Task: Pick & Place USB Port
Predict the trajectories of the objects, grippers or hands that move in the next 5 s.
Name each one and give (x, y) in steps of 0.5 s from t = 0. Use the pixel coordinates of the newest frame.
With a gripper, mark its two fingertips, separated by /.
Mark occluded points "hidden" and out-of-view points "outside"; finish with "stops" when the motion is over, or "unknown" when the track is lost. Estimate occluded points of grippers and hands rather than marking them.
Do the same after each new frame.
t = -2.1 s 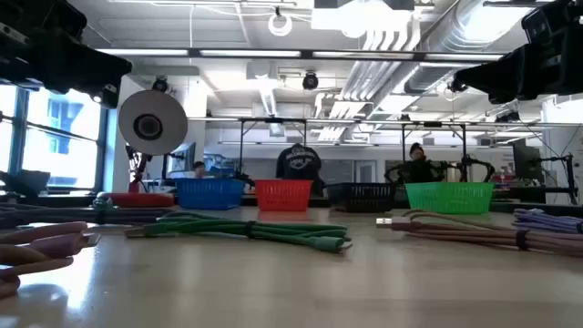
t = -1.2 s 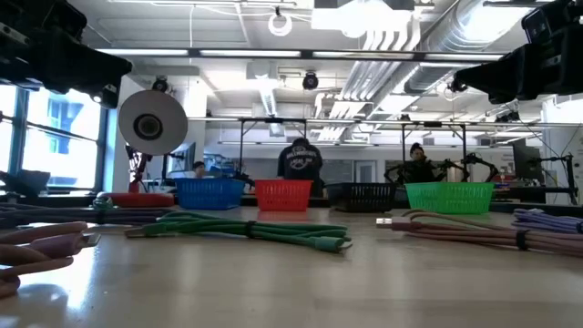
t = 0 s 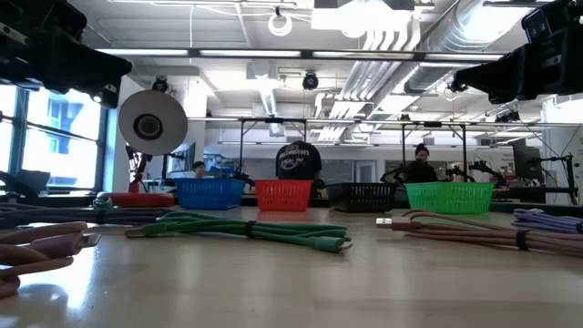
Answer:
lavender USB cable: (560, 222) (560, 222) (560, 222) (560, 222) (560, 222) (560, 222) (560, 222) (560, 222) (556, 222) (538, 216) (470, 176)
robot's left gripper: (127, 66)/(124, 64) (135, 68)/(133, 66) (146, 76)/(145, 75) (149, 93)/(143, 87) (152, 93)/(143, 82) (153, 91)/(143, 80) (153, 91)/(143, 80) (152, 94)/(142, 84) stops
robot's right gripper: (457, 76)/(457, 76) (464, 42)/(464, 42) (454, 40)/(453, 47) (485, 72)/(494, 83) (525, 149)/(543, 156) (549, 190)/(575, 197) (538, 192)/(563, 200) (546, 205)/(569, 210) (555, 239)/(575, 240) (565, 240)/(567, 240) (447, 166)/(448, 166)

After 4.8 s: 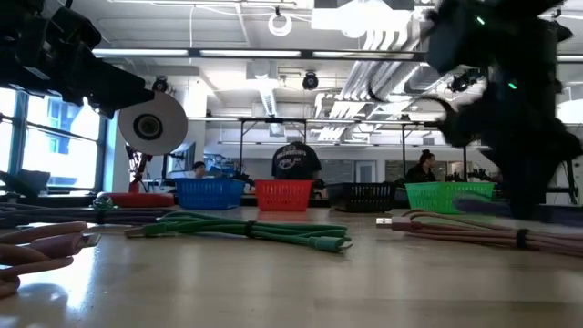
lavender USB cable: (522, 211) (393, 124) (340, 119) (342, 152) (341, 175) (338, 189) stops
robot's right gripper: (512, 214)/(513, 214) (363, 99)/(363, 99) (342, 119)/(343, 119) (338, 159)/(339, 159) (344, 162)/(346, 161) (342, 163)/(351, 162) (370, 106)/(378, 106) (492, 74)/(504, 77) outside outside outside

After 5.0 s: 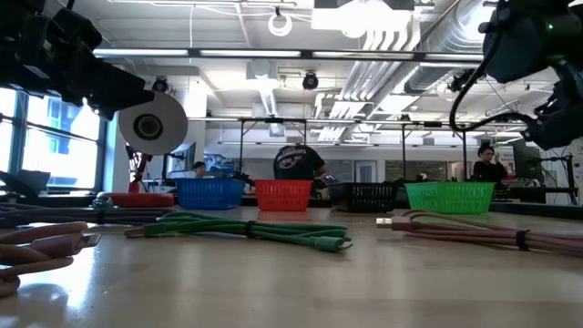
light blue USB cable: hidden hidden hidden hidden hidden (426, 119) (333, 31) (324, 26) (314, 21) (311, 21) (310, 26)
robot's left gripper: (151, 98)/(142, 87) (151, 98)/(142, 87) (151, 98)/(142, 87) (151, 98)/(142, 87) (152, 96)/(142, 85) (140, 34)/(117, 13) outside (208, 2)/outside outside outside outside
robot's right gripper: outside outside outside outside outside (388, 96)/(388, 96) (320, 38)/(320, 38) (308, 4)/(308, 4) outside (306, 3)/(306, 3) (309, 7)/(308, 7)

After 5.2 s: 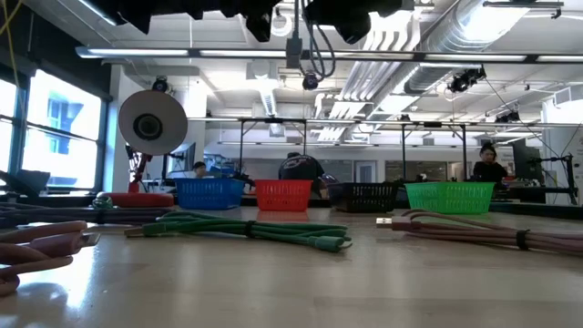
light blue USB cable: (309, 29) (267, 61) (225, 93) (221, 141) (218, 151) (214, 155) (213, 159) (216, 163) (216, 170) (210, 194) (210, 194)
robot's left gripper: outside (275, 47)/(275, 47) (236, 83)/(236, 83) (234, 127)/(235, 127) (232, 135)/(232, 135) (224, 144)/(225, 144) (223, 146)/(223, 146) (223, 156)/(226, 156) (219, 155)/(223, 156) (240, 130)/(243, 131) (162, 102)/(158, 101)
robot's right gripper: (311, 11)/(308, 15) (322, 22)/(314, 39) (326, 36)/(320, 49) (333, 47)/(326, 58) (336, 51)/(330, 63) (336, 51)/(330, 63) (336, 51)/(330, 63) (338, 52)/(331, 64) (338, 52)/(331, 64) (338, 52)/(331, 64) (346, 52)/(338, 65)

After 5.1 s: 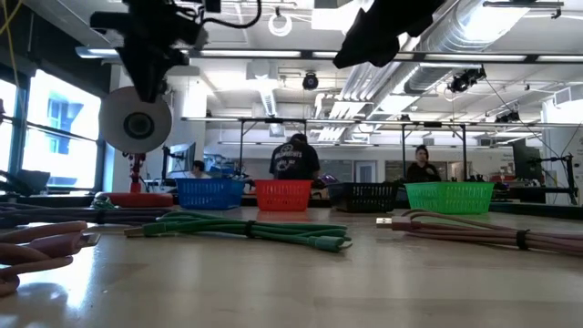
green USB cable: (103, 202) (103, 202) (103, 202) (103, 202) (103, 202) (103, 202) (103, 202) (108, 196) (141, 173) (198, 126) (254, 62)
robot's left gripper: (146, 103)/(142, 102) (102, 147)/(95, 146) (121, 154)/(115, 154) (121, 158)/(100, 159) (108, 183)/(84, 185) (121, 189)/(97, 192) (105, 208)/(80, 210) (104, 206)/(103, 207) (149, 169)/(148, 169) (202, 109)/(202, 109) outside
robot's right gripper: (347, 49)/(339, 63) (350, 45)/(341, 59) (346, 49)/(338, 61) (349, 47)/(340, 60) (349, 48)/(340, 60) (349, 47)/(340, 60) (349, 47)/(341, 61) (349, 48)/(341, 61) (349, 47)/(340, 60) (368, 59)/(358, 72) (379, 49)/(368, 60)

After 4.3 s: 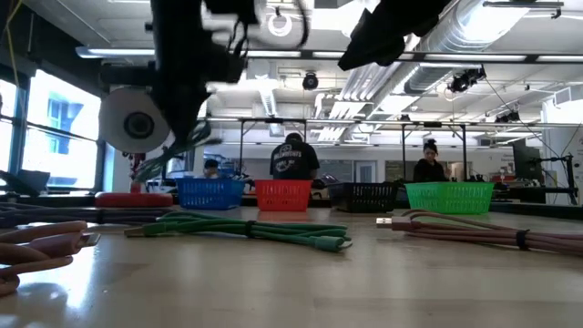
green USB cable: (176, 151) (232, 87) (288, 24) (296, 12) (293, 13) (290, 16) (290, 20) (306, 27) (367, 36) (427, 44) (447, 73)
robot's left gripper: (186, 138)/(186, 138) (249, 48)/(249, 48) outside outside outside outside outside outside outside outside (186, 17)/(180, 10)
robot's right gripper: (353, 53)/(345, 66) (381, 49)/(368, 63) (340, 33)/(341, 36) (321, 8)/(325, 13) outside/(305, 2) outside outside outside (353, 60)/(353, 60) (429, 42)/(430, 42) (437, 58)/(438, 59)

